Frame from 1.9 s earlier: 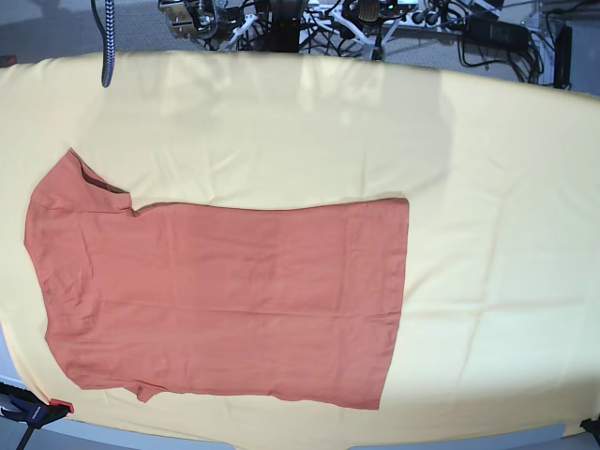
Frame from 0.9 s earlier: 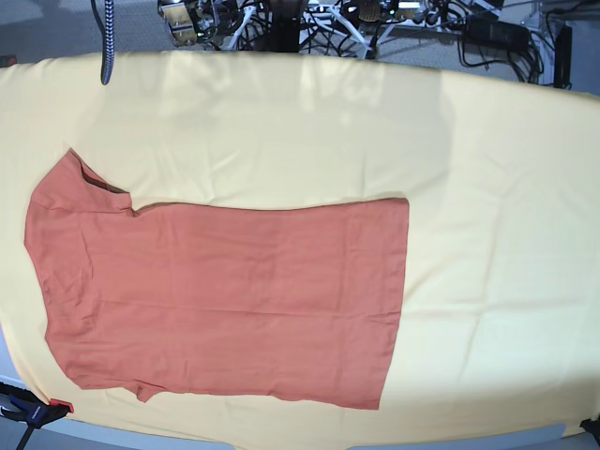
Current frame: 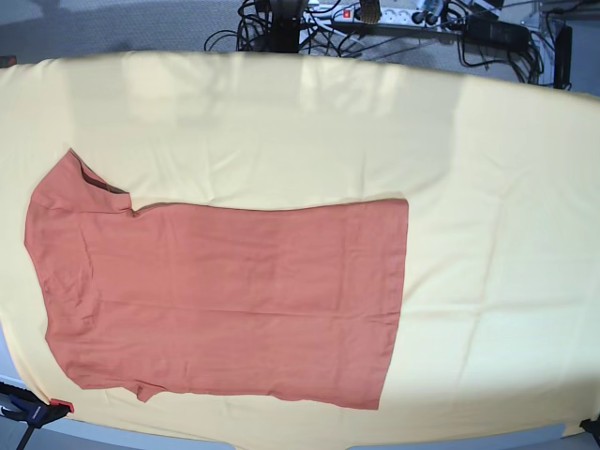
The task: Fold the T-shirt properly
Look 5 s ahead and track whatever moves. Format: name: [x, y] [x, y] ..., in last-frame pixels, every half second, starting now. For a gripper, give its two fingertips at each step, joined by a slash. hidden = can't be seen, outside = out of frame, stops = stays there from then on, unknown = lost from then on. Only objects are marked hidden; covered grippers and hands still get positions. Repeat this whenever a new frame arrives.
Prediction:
terracotta red T-shirt: [216, 294] [216, 294] [216, 294] [216, 294] [216, 295] [215, 296] [218, 293] [236, 251] [243, 206] [243, 187] [244, 201]
robot's left gripper: outside [435, 69]/[435, 69] [465, 164]/[464, 164] [434, 195]/[421, 164] [388, 236]/[379, 204] [381, 227]/[379, 221] [389, 226]/[388, 223] [425, 163]/[425, 160] [438, 87]/[438, 84] [433, 76]/[434, 74] [435, 116]/[436, 114]
robot's right gripper: outside [140, 10]/[138, 11] [123, 135]/[121, 136] [116, 163]/[100, 174] [123, 156]/[91, 177] [100, 165]/[71, 185] [70, 182]/[68, 183] [69, 154]/[67, 155] [72, 86]/[70, 88] [64, 62]/[62, 64] [76, 125]/[74, 127]

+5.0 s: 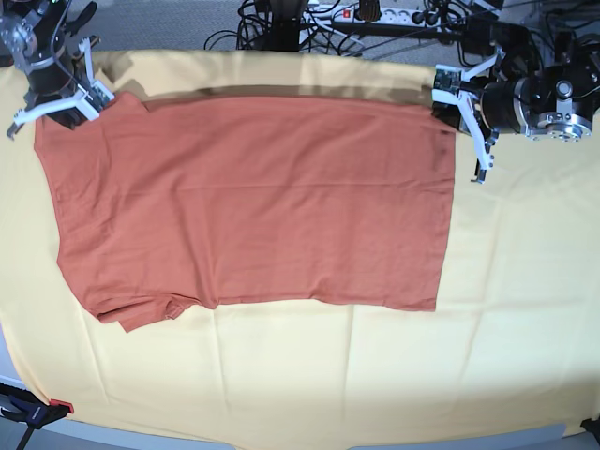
terracotta red T-shirt: [244, 201] [247, 205] [247, 209] [247, 214] stops
robot's left gripper: [435, 116]/[436, 114] [417, 172]/[416, 169] [422, 189]/[422, 187] [446, 225]/[436, 193] [496, 314]/[469, 303] [423, 297]/[402, 293] [401, 290]/[400, 289] [401, 290]/[400, 290] [401, 290]/[400, 290] [401, 290]/[400, 290] [399, 297]/[397, 296]
robot's right gripper: [76, 125]/[74, 127] [83, 186]/[81, 188] [80, 193]/[78, 195] [79, 205]/[54, 225] [84, 209]/[58, 228] [84, 210]/[58, 228] [90, 260]/[62, 270] [78, 314]/[53, 310] [102, 300]/[80, 296] [77, 307]/[70, 304] [91, 310]/[89, 310]

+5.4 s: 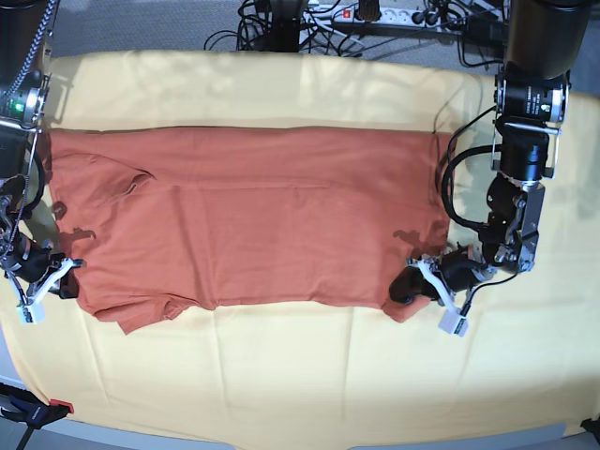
terracotta red T-shirt: [246, 217] [240, 212] [240, 205] [236, 201] [231, 196] [230, 192] [230, 190] [231, 189] [231, 189] [236, 185] [239, 181]
robot's left gripper: [395, 297]/[394, 296] [393, 269]/[392, 267] [410, 269]/[408, 267] [405, 260]/[404, 259] [412, 247]/[411, 246] [414, 217]/[409, 210] [423, 224]/[409, 206] [420, 207]/[406, 189] [420, 210]/[406, 193] [423, 213]/[406, 193] [425, 213]/[408, 192]
robot's right gripper: [78, 306]/[76, 306] [61, 298]/[60, 298] [67, 276]/[65, 276] [62, 291]/[60, 291] [58, 284]/[56, 285] [69, 283]/[50, 285] [112, 303]/[88, 304] [125, 291]/[101, 293] [122, 307]/[120, 308] [112, 259]/[109, 260] [92, 219]/[90, 220]

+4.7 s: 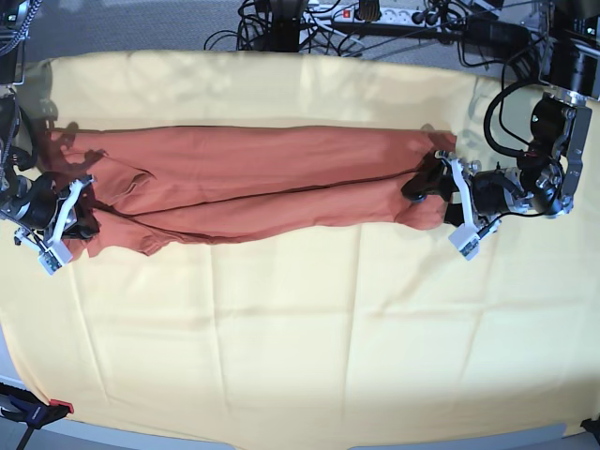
terracotta red T-shirt: [239, 183] [239, 180] [240, 180] [240, 180] [240, 181] [240, 181] [239, 181] [231, 183] [204, 185] [178, 186] [176, 184]
robot's left gripper: [423, 213]/[406, 193] [431, 213]/[414, 192] [443, 216]/[426, 196] [478, 250]/[459, 233] [512, 225]/[491, 217] [459, 194]/[440, 190] [408, 183]/[396, 179] [398, 197]/[396, 196] [337, 212]/[336, 211] [251, 212]/[248, 209] [228, 222]/[206, 209]
robot's right gripper: [102, 239]/[100, 241] [83, 217]/[81, 219] [93, 194]/[70, 213] [125, 212]/[124, 212] [124, 199]/[123, 200] [125, 199]/[123, 199] stops

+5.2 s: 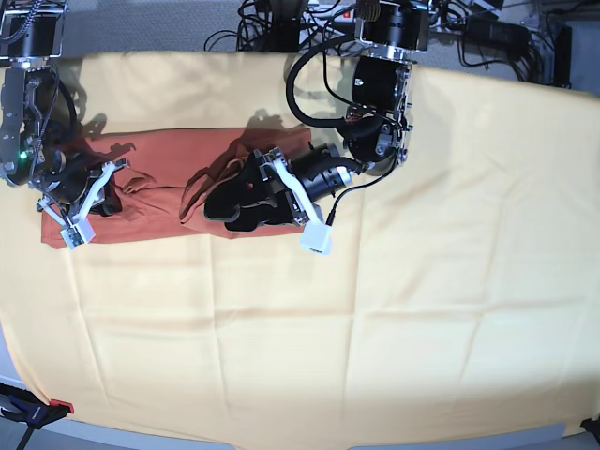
terracotta red T-shirt: [175, 184] [175, 184] [174, 184] [174, 184] [173, 183] [183, 184] [211, 186] [240, 188] [244, 187] [246, 185] [249, 185]
robot's left gripper: [225, 226]/[206, 212] [243, 225]/[242, 225] [300, 218]/[300, 218] [315, 213]/[314, 213] [314, 216]/[313, 216] [331, 214]/[331, 214] [360, 211]/[360, 211] [363, 212]/[363, 211] [363, 212]/[363, 211] [377, 200]/[376, 200] [284, 141]/[284, 141]
robot's right gripper: [129, 200]/[124, 203] [111, 252]/[93, 259] [51, 225]/[26, 225] [74, 193]/[58, 188] [74, 187]/[72, 186] [75, 208]/[73, 208] [161, 216]/[158, 219] [282, 191]/[278, 194] [355, 172]/[331, 212] [276, 243]/[268, 252] [210, 274]/[209, 275]

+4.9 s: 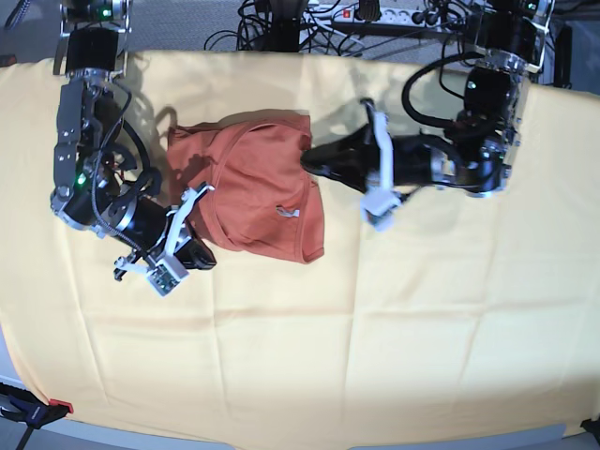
terracotta red T-shirt: [249, 185] [249, 185] [245, 196] [241, 207] [237, 217] stops
robot's left gripper: [305, 158]/[304, 158] [254, 115]/[254, 114] [256, 147]/[256, 146] [283, 232]/[283, 232] [280, 231]/[280, 230] [344, 241]/[343, 241] [382, 127]/[382, 126] [414, 19]/[414, 18] outside outside [375, 14]/[374, 13]
robot's right gripper: [218, 268]/[217, 269] [212, 250]/[211, 251] [207, 237]/[207, 238] [209, 187]/[208, 187] [189, 213]/[188, 214] [141, 221]/[140, 222] [97, 153]/[96, 153] [92, 36]/[91, 37] outside [191, 8]/[190, 8] [198, 19]/[197, 19]

